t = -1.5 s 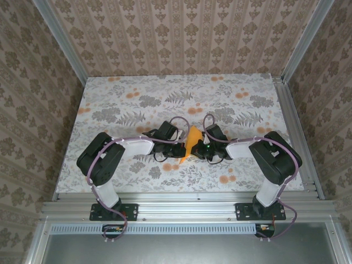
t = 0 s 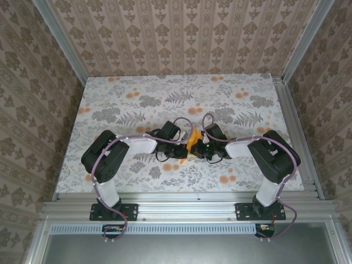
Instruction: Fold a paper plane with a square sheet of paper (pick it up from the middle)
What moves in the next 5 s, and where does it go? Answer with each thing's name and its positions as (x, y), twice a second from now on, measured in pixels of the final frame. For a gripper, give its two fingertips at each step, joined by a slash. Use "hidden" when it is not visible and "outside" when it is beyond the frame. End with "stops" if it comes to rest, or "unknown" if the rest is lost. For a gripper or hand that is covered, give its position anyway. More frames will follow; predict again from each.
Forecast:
robot's left gripper: (186, 156)/(186, 156) (185, 156)/(186, 156) (185, 156)/(187, 156) (185, 156)/(187, 157) (180, 152)/(185, 153) stops
robot's right gripper: (190, 153)/(190, 153) (193, 146)/(195, 147) (190, 145)/(193, 147) (192, 147)/(192, 147) (192, 149)/(192, 149) (191, 149)/(191, 149) (190, 149)/(190, 149) (189, 149)/(189, 149) stops

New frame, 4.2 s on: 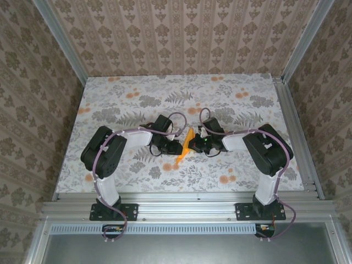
robot's left gripper: (179, 154)/(182, 154) (180, 154)/(181, 154) (177, 153)/(181, 154) (181, 156)/(184, 157) (181, 159)/(183, 160) (179, 159)/(181, 160) (175, 160)/(177, 161) (173, 161)/(176, 162) stops

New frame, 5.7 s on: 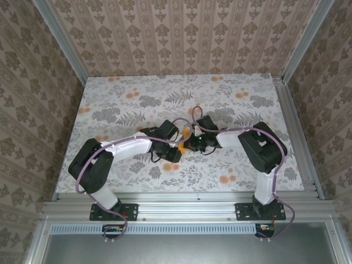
robot's left gripper: (173, 157)/(177, 159) (178, 159)/(180, 159) (176, 162)/(177, 162) (173, 162)/(175, 162) (173, 162)/(174, 163) (168, 166)/(169, 166) (176, 154)/(177, 155) (175, 157)/(177, 157) stops
robot's right gripper: (183, 148)/(184, 148) (183, 148)/(183, 148) (183, 148)/(183, 148) (183, 148)/(183, 148) (183, 148)/(183, 148) (182, 148)/(183, 148) (182, 148)/(183, 148) (182, 148)/(183, 148) (182, 148)/(183, 148) (192, 151)/(194, 152) (184, 147)/(185, 148)

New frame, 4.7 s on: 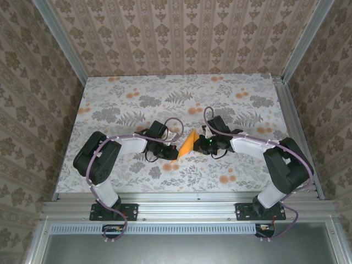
orange folded paper: (188, 145) (186, 145) (185, 144) (186, 145) (185, 147) (185, 146) (187, 145) (192, 139) (192, 139) stops
robot's left gripper: (177, 158)/(177, 158) (177, 158)/(177, 158) (177, 157)/(177, 158) (177, 157)/(177, 157) (177, 157)/(177, 157) (176, 157)/(176, 157) (176, 155)/(176, 155) (175, 155)/(175, 155) (177, 150)/(177, 150) (184, 145)/(184, 145) (184, 146)/(184, 146)
robot's right gripper: (193, 150)/(195, 150) (182, 150)/(183, 150) (182, 149)/(182, 149) (185, 147)/(186, 147) (178, 149)/(179, 150) (179, 148)/(180, 148) (182, 145)/(183, 145) (192, 135)/(192, 135) (189, 136)/(189, 137) (187, 138)/(187, 139) (186, 139)/(187, 139)

